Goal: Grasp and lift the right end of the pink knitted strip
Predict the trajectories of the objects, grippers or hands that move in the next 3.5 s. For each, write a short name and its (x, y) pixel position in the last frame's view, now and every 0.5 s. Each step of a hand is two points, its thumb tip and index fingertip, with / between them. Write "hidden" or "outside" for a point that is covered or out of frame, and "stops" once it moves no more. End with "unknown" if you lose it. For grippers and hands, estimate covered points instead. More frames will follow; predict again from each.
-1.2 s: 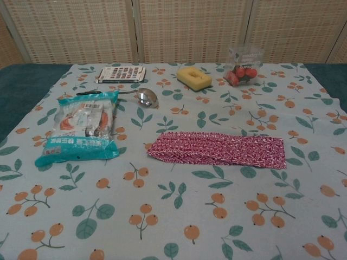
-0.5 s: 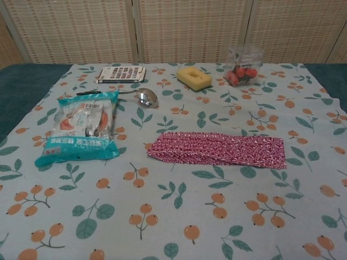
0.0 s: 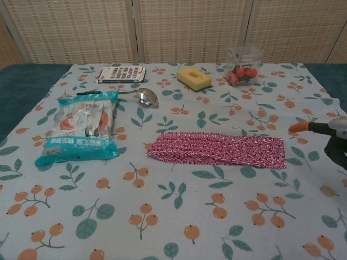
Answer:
pink patterned square: (270, 153) (270, 153) (279, 156) (319, 171) (332, 180) (335, 184) stops
pink patterned square: (264, 153) (264, 153) (264, 153) (264, 153) (263, 153) (262, 152) (276, 147) (300, 141)
robot hand: (327, 151)/(289, 129) (307, 161)/(271, 143) (313, 173)/(278, 154) (346, 188)/(313, 168) (324, 179)/(297, 165) (295, 161)/(265, 155) (308, 157)/(279, 150) (331, 153)/(302, 145)

